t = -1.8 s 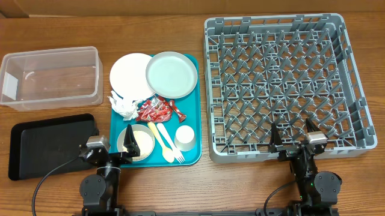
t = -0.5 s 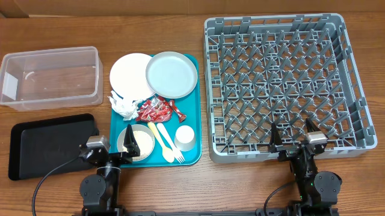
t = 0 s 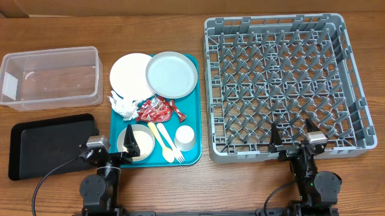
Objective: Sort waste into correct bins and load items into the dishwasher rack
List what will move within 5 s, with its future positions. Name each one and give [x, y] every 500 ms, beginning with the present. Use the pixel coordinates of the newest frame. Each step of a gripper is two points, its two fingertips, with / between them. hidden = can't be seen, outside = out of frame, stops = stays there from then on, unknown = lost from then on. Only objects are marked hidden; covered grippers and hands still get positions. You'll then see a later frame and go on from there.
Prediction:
white cup: [185, 137] [185, 137] [185, 137] [185, 137] [185, 137] [185, 137] [184, 139] [186, 136] [179, 112] hidden [326, 78]
robot's left gripper: [98, 129]/[128, 125] [98, 129]/[128, 125] [93, 121]/[128, 120] [96, 97]/[130, 92] [51, 137]/[80, 111] [32, 158]/[56, 125] stops
robot's right gripper: [273, 124]/[305, 119] [271, 124]/[304, 116] [270, 122]/[301, 113] [267, 83]/[295, 86] [183, 136]/[209, 122] [173, 138]/[196, 126] [176, 141]/[192, 132] [178, 135]/[194, 127] [176, 113]/[195, 103] [229, 85]/[251, 82] [328, 64]/[348, 75]

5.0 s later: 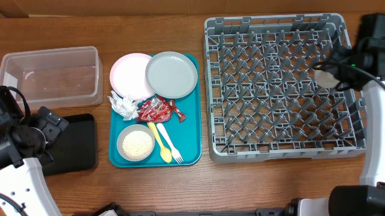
white cup: [326, 78] [325, 81] [325, 80] [322, 83] [321, 88] hidden hidden [324, 85] [324, 85] hidden [324, 85]
robot's left gripper: [32, 158]/[56, 124] [32, 158]/[56, 124] [32, 158]/[56, 124] [32, 158]/[56, 124] [32, 158]/[56, 124] [32, 158]/[56, 124] [32, 158]/[56, 124] [32, 157]/[57, 124] [33, 154]/[57, 120] [37, 150]/[59, 116] [37, 149]/[59, 116]
robot's right gripper: [328, 64]/[348, 75] [325, 69]/[343, 79] [328, 73]/[346, 83] [319, 70]/[344, 84] [323, 66]/[342, 77] [310, 93]/[310, 93] [315, 89]/[315, 90] [303, 53]/[319, 62] [276, 57]/[310, 66] [170, 79]/[191, 72] [157, 104]/[171, 93]

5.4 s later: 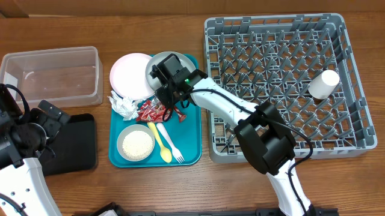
grey plate: [171, 74] [172, 70] [179, 63] [178, 69] [177, 71] [176, 70] [175, 70] [177, 53] [207, 28] [273, 25] [318, 32]
pink plate: [135, 77] [135, 76] [141, 74] [142, 74] [143, 74] [144, 75] stops
robot's right gripper: [161, 99]/[170, 92] [166, 97]/[170, 93] [172, 83]/[175, 80] [162, 75]/[172, 69] [154, 87]/[163, 81] [155, 87]/[161, 83] [160, 85]/[160, 85] [161, 65]/[161, 65] [175, 29]/[175, 29] [293, 0]/[293, 0] [338, 13]/[338, 13]

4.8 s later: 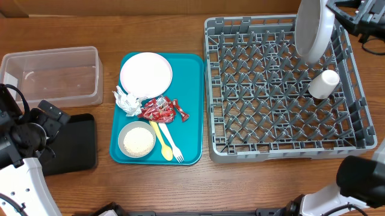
grey plate: [315, 29] [323, 36] [301, 38] [295, 48] [293, 52] stops
pink plate: [146, 76] [146, 76] [146, 76] [146, 76] [146, 76] [146, 76] [148, 77] [150, 77] [162, 82] [162, 82] [175, 80]
large red wrapper: [157, 110] [157, 110] [157, 110] [157, 110] [157, 110] [157, 111] [157, 112] [158, 112] [159, 119] stops
robot's right gripper: [327, 5]/[327, 5] [330, 24]/[330, 24] [304, 30]/[304, 30] [301, 35]/[303, 37] [291, 37]/[292, 39] [181, 64]/[192, 61] [169, 78]/[179, 77] [175, 82]/[179, 82] [184, 79]/[192, 76] [164, 108]/[168, 103] [166, 104]/[168, 101]

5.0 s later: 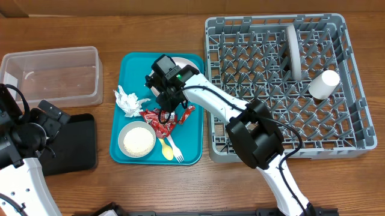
pink plate: [175, 80] [177, 74] [173, 32] [226, 15] [287, 27] [273, 39] [273, 48] hidden hidden [279, 59] [279, 59]
robot's right gripper: [166, 104]/[168, 101] [165, 88]/[165, 88] [157, 54]/[157, 54] [226, 8]/[226, 8] [282, 8]/[282, 8] [267, 32]/[267, 32] [267, 37]/[267, 37] [263, 31]/[263, 31] [230, 48]/[234, 48] [182, 94]/[195, 90] [196, 82]/[213, 79]

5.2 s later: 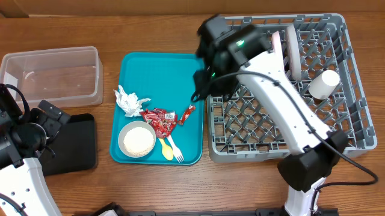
white plastic fork: [171, 142] [173, 141] [175, 139] [178, 136] [185, 133] [186, 132] [184, 128] [186, 118] [204, 89] [218, 73] [214, 83]
large red wrapper: [159, 122] [159, 121] [158, 120] [158, 120] [159, 117] [159, 116] [158, 114] [159, 112] [165, 110] stops
robot's right gripper: [198, 99]/[213, 96] [170, 147]/[177, 142] [168, 142]/[178, 136] [178, 138]/[184, 134] [188, 134]/[191, 132] [180, 133]/[188, 127] [188, 136]/[190, 134] [180, 117]/[182, 116] [212, 82]/[215, 81] [218, 74]/[220, 74] [198, 83]/[213, 79]

